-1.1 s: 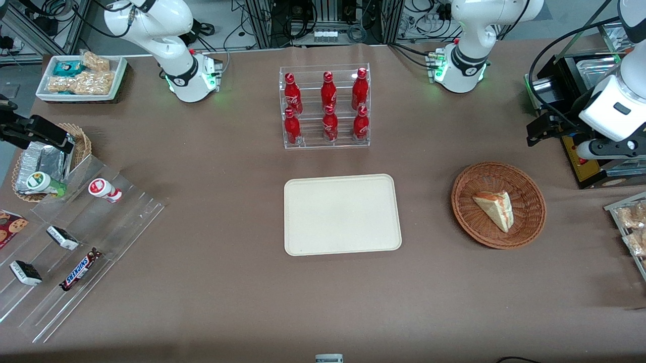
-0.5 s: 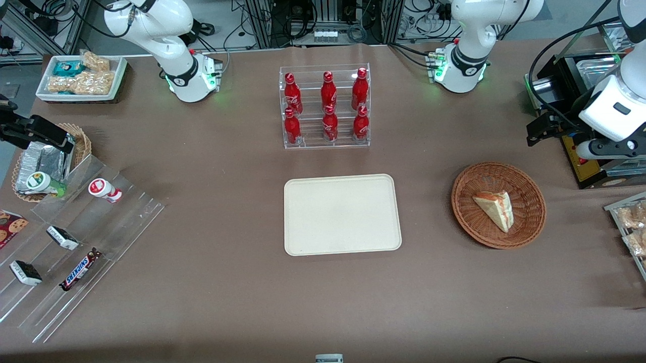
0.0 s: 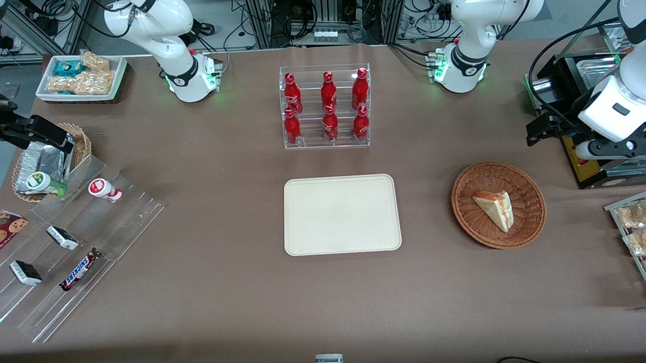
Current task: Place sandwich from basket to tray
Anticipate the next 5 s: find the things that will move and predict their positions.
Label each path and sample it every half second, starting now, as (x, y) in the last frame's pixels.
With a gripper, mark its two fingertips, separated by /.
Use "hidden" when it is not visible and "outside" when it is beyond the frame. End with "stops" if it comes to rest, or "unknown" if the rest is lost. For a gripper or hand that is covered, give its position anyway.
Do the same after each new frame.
triangular sandwich: (497, 209) (497, 209) (497, 209) (497, 209) (497, 209) (494, 209) (479, 212) (409, 220) (349, 222) (341, 219) (337, 218)
gripper: (530, 142)/(572, 141) (524, 153)/(564, 152) (499, 185)/(531, 182) (498, 193)/(524, 182) (497, 211)/(510, 189) (493, 209)/(502, 194) (479, 208)/(485, 202) (409, 212)/(413, 210) (349, 211)/(353, 210) (338, 209)/(342, 208) (335, 206)/(342, 205)

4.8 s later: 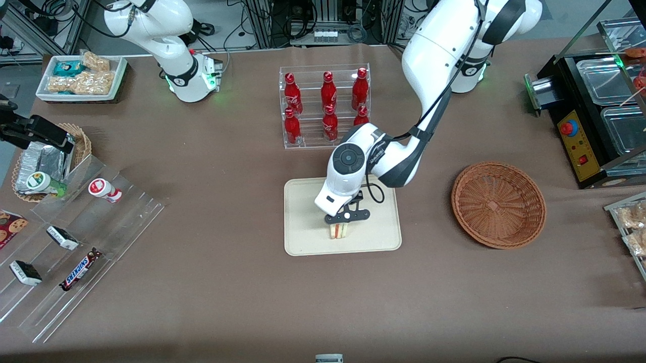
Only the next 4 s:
gripper: (337, 207)/(341, 207) (328, 205)/(346, 201) (336, 192)/(367, 185) (399, 207)/(431, 196) (474, 189)/(508, 183) (526, 164)/(564, 162) (556, 159)/(598, 159) (548, 158)/(589, 159) (546, 157)/(588, 156)

